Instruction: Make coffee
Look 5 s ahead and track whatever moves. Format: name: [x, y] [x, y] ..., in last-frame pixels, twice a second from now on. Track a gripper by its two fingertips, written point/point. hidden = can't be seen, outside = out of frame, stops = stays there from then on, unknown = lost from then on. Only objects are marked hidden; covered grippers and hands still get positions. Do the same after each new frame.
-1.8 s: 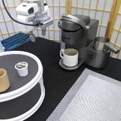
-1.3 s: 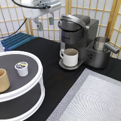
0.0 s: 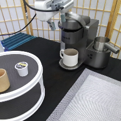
coffee maker lid with silver handle: [74, 21] [74, 18] [74, 15] [75, 13] [76, 12] stops

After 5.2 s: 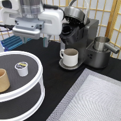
white coffee pod: [22, 69] [22, 69] [22, 69] [22, 69] [22, 69] [22, 69] [20, 68] [21, 62] [27, 53] [35, 45] [42, 38]
gripper: outside outside/[18, 2] outside/[11, 4] [14, 3]/[13, 8] [17, 8]/[17, 12] [18, 10]/[17, 14] [17, 10]/[17, 12] [14, 8]/[14, 8] outside outside outside

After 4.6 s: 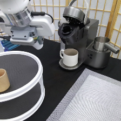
white coffee pod: [37, 43] [44, 37] [51, 30] [57, 25] [62, 22] [65, 21] [65, 23] [65, 26] [64, 28] [64, 29] [65, 29]

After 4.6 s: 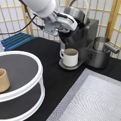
white coffee pod: [64, 29] [65, 29] [65, 28] [66, 29] [66, 29] [66, 29] [66, 29] [66, 29] [67, 28] [70, 28] [70, 28]
coffee maker lid with silver handle: [76, 12] [76, 12] [76, 12] [76, 12] [76, 12] [76, 12] [76, 12] [76, 12] [75, 13] [74, 16] [74, 17]
gripper: outside outside/[73, 1] outside outside outside outside outside outside outside outside outside

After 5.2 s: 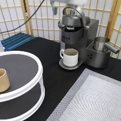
coffee maker lid with silver handle: [74, 17] [74, 17] [74, 17] [74, 17] [74, 20] [73, 23] [73, 24] [73, 24] [73, 24] [73, 23] [73, 23]
gripper: outside outside outside outside outside outside outside/[73, 4] outside/[71, 5] [69, 2]/[68, 7] outside outside

